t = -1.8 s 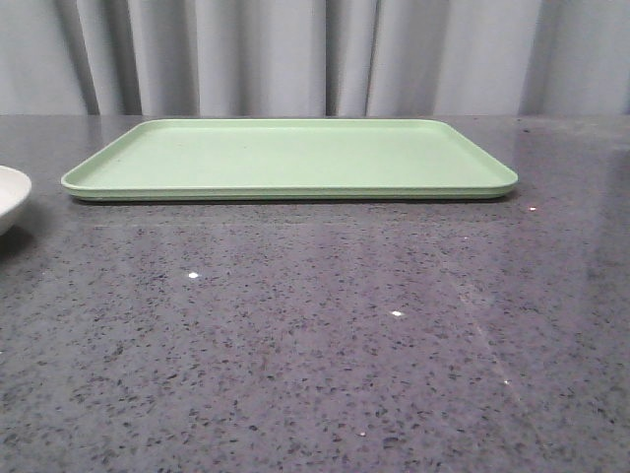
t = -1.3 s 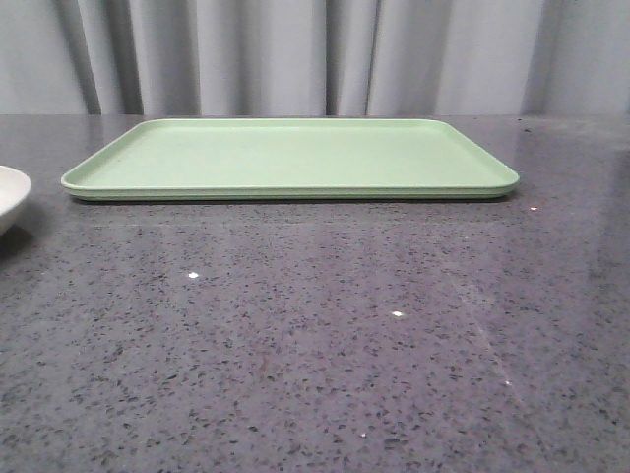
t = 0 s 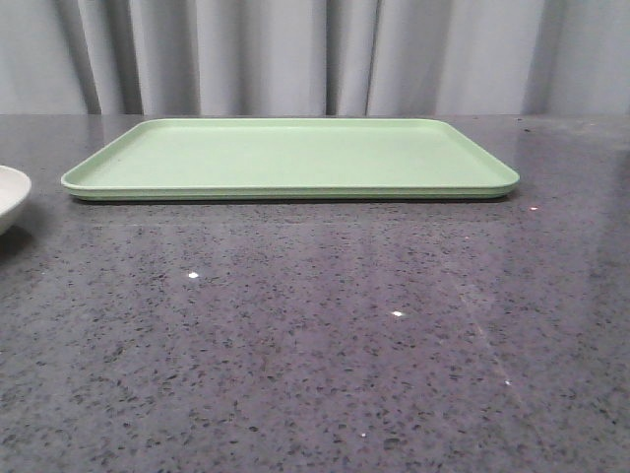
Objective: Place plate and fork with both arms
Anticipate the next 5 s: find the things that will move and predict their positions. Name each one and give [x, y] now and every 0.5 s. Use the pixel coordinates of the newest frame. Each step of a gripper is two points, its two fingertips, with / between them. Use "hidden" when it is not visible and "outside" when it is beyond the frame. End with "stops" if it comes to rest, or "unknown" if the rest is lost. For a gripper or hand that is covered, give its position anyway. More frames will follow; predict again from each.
pale pink plate: [12, 197] [12, 197] [12, 197] [12, 197] [12, 197] [15, 197] [19, 197] [22, 169] [104, 110] [218, 85] [299, 116]
yellow plastic fork: hidden hidden hidden hidden hidden hidden hidden hidden hidden [255, 93] [326, 123]
light blue plastic spoon: hidden hidden hidden hidden hidden hidden hidden hidden hidden [221, 85] [296, 116]
robot's left gripper: outside outside outside outside outside outside outside outside outside [139, 52]/[142, 52] [210, 96]/[213, 95]

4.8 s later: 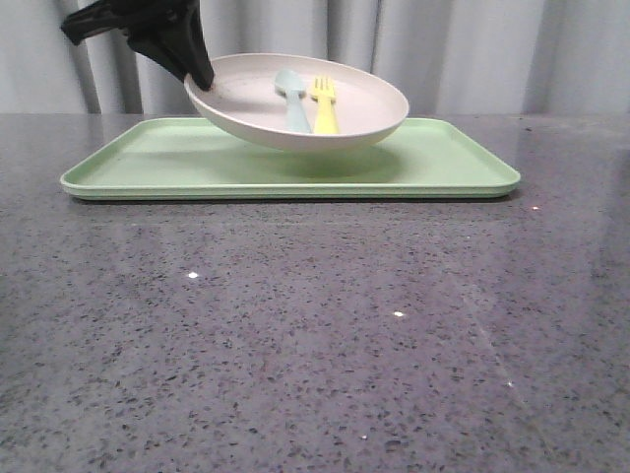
pale pink plate: [296, 102] [302, 137] [303, 147] stops
yellow plastic fork: [325, 108] [329, 144] stops
light blue plastic spoon: [294, 102] [298, 137] [297, 144] stops
robot's left gripper: [201, 82]/[204, 81] [211, 116]/[213, 115] [206, 115]/[217, 112] [184, 105]/[216, 97] [75, 36]/[114, 30] outside outside outside stops
robot's right gripper: outside outside outside outside outside outside outside [332, 104]/[380, 107] [328, 141]/[375, 143] [329, 149]/[370, 151] [325, 149]/[365, 151]

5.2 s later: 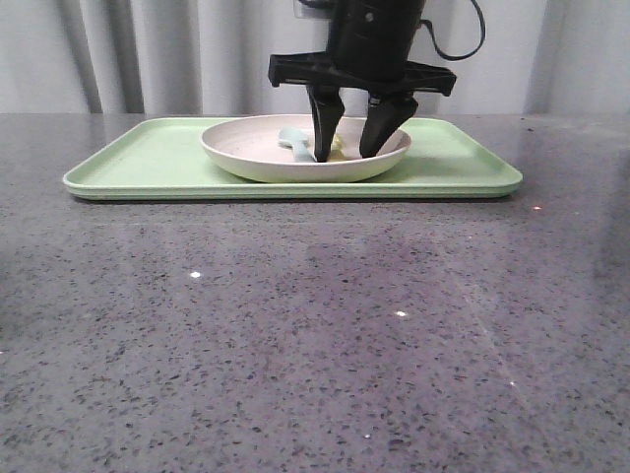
yellow plastic fork: [332, 147] [341, 143] [358, 99] [446, 53] [483, 71] [463, 127] [449, 154] [437, 158] [430, 161] stops
robot's right gripper: [325, 154]/[363, 156] [341, 156]/[349, 156] [341, 121]/[350, 122] [466, 53]/[476, 54] [490, 66]/[500, 67] [456, 142]/[465, 144] [432, 145]/[478, 153] [449, 67]/[499, 76] outside outside outside

